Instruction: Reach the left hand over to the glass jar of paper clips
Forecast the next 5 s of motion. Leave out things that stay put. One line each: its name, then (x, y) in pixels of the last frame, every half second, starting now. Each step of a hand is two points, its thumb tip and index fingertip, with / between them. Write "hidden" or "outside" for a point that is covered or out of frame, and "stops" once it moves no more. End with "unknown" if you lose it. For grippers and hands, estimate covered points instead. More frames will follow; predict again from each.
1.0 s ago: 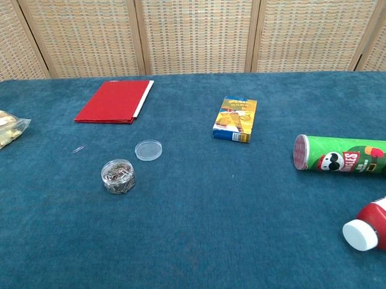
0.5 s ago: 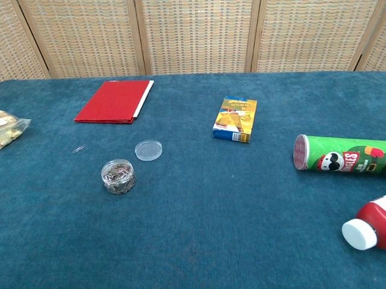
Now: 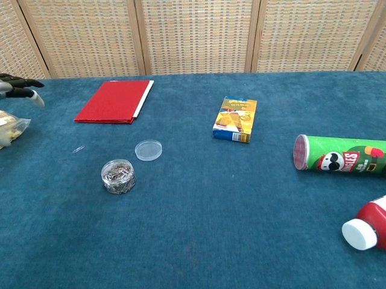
small metal paper clip: (78, 149) (78, 149) (78, 149) (78, 149) (79, 150) (76, 150) (76, 148) (84, 129) (107, 149) (107, 159) (111, 170)
left robot hand: (10, 144)/(43, 107) (58, 150)/(77, 127) (73, 154)/(88, 138) (74, 154)/(83, 143) (74, 154)/(82, 146) (75, 153)/(79, 149) (77, 150)/(79, 148) (85, 132)/(86, 129) (108, 153)/(109, 150) (107, 162)/(109, 159) (105, 169)/(136, 140)

